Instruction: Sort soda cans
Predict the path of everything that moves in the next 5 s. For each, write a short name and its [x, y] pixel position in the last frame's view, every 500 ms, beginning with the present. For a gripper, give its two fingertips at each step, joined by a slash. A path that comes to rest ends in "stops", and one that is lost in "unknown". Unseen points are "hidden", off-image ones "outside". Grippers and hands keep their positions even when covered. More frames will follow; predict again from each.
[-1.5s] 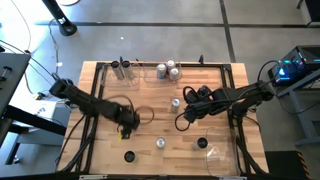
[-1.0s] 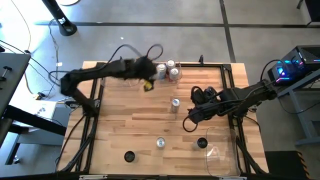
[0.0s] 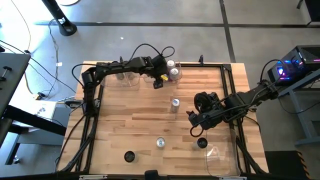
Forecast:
robot's left gripper: [160, 72]/[162, 80] [162, 72]/[164, 82] [161, 71]/[163, 81] [152, 71]/[156, 81] [146, 87]/[151, 95] [147, 91]/[152, 100] [149, 93]/[152, 102] [149, 93]/[153, 103] [149, 93]/[153, 103] [149, 91]/[153, 99] [149, 90]/[153, 99]
robot's right gripper: [187, 112]/[197, 102] [186, 112]/[196, 103] [186, 111]/[196, 101] [186, 107]/[196, 96] [183, 101]/[194, 92] [187, 113]/[195, 103] [205, 145]/[214, 137] [200, 147]/[208, 142] [199, 146]/[206, 140] [197, 144]/[204, 138] [196, 146]/[203, 139]

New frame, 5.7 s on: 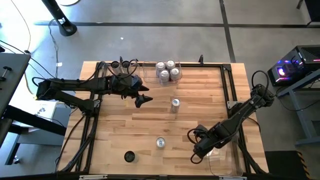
tall silver can with black top: hidden hidden [167, 102] [159, 99] [154, 101] [152, 98] [143, 89] [126, 71] [123, 69] [130, 68] [131, 67]
robot's left gripper: [149, 90]/[153, 99] [145, 84]/[147, 95] [135, 76]/[136, 88] [149, 87]/[148, 100] [155, 94]/[154, 106] [155, 97]/[154, 105] [145, 88]/[146, 96] [126, 72]/[132, 75] [124, 69]/[130, 71] [130, 68]/[136, 70] [135, 68]/[140, 70]
robot's right gripper: [201, 147]/[207, 141] [195, 138]/[200, 131] [178, 116]/[182, 108] [165, 102]/[167, 93] [159, 104]/[160, 95] [157, 104]/[159, 94] [165, 86]/[171, 73] [166, 95]/[172, 83] [154, 96]/[161, 85] [153, 97]/[161, 86] [139, 86]/[147, 76]

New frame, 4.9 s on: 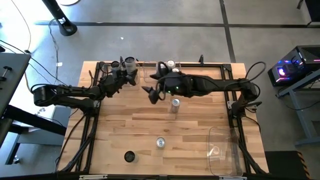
tall silver can with black top: [131, 67] [132, 65] [134, 67] [138, 76] [138, 78] [141, 82] [147, 90] [154, 97] [155, 98] [155, 94] [138, 77]
robot's left gripper: [132, 68]/[137, 69] [139, 66]/[144, 70] [142, 66]/[143, 70] [144, 72]/[143, 78] [145, 75]/[143, 82] [147, 78]/[145, 87] [149, 82]/[149, 95] [154, 89]/[152, 101] [156, 94]/[154, 103] [154, 92]/[153, 100] [137, 70]/[140, 77]
robot's right gripper: [143, 87]/[151, 77] [140, 80]/[148, 70] [142, 90]/[149, 79] [143, 88]/[150, 77] [139, 93]/[144, 83] [145, 93]/[148, 85] [168, 102]/[171, 95] [166, 109]/[168, 101] [166, 110]/[167, 102] [167, 108]/[170, 97] [184, 101]/[191, 88]

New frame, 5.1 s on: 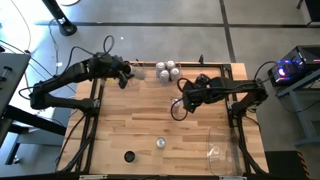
clear plastic bin: [225, 152] [225, 152] [225, 152] [225, 152] [225, 152] [225, 152] [225, 152] [225, 152] [225, 152] [220, 145] [212, 133]
robot's left gripper: [131, 69]/[135, 75] [123, 72]/[128, 76] [126, 73]/[131, 77] [125, 73]/[133, 80] [127, 68]/[135, 75] [127, 59]/[135, 66] [144, 71]/[149, 79] [152, 92]/[155, 100] [152, 88]/[156, 95] stops
robot's right gripper: [185, 99]/[192, 86] [185, 104]/[193, 91] [184, 108]/[191, 95] [183, 109]/[191, 97] [183, 109]/[191, 96] [181, 108]/[189, 96] [188, 107]/[196, 94] [195, 123]/[201, 112] [219, 138]/[221, 136] [211, 128]/[211, 128] [198, 111]/[198, 111]

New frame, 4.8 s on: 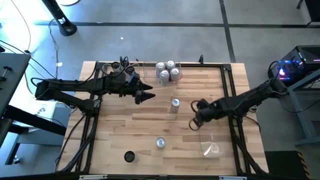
clear plastic bin: [213, 136] [210, 128] [210, 127] [210, 125] [210, 117] [210, 109] [210, 102] [212, 97] [212, 90] [212, 87] [212, 87]
robot's left gripper: [153, 88]/[156, 95] [153, 88]/[155, 96] [153, 87]/[155, 95] [153, 86]/[155, 93] [153, 88]/[155, 95] [153, 89]/[155, 95] [154, 88]/[155, 94] [154, 88]/[156, 94] [154, 88]/[156, 94] [154, 94]/[153, 100] [147, 117]/[146, 125]
robot's right gripper: [201, 116]/[201, 116] [202, 114]/[202, 114] [208, 159]/[208, 159] [203, 155]/[203, 155] [201, 127]/[201, 127] [205, 135]/[205, 135] [214, 125]/[214, 125] [215, 117]/[215, 117] [211, 114]/[211, 114] [203, 110]/[203, 110] [180, 113]/[180, 113]

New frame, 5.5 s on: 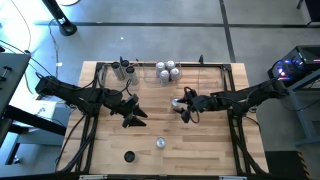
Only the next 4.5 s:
slim silver can: [175, 105] hidden hidden hidden hidden hidden [205, 80] stops
robot's left gripper: [147, 118]/[146, 126] [147, 118]/[146, 126] [147, 118]/[146, 126] [147, 118]/[145, 127] [149, 111]/[148, 121] [150, 106]/[149, 114] stops
robot's right gripper: [173, 110]/[176, 103] [168, 105]/[173, 96] [172, 104]/[178, 97] [175, 102]/[180, 97] [199, 82]/[205, 77] [204, 78]/[211, 77] [203, 76]/[209, 76] [201, 75]/[211, 75] [200, 73]/[210, 72] [166, 112]/[171, 105]

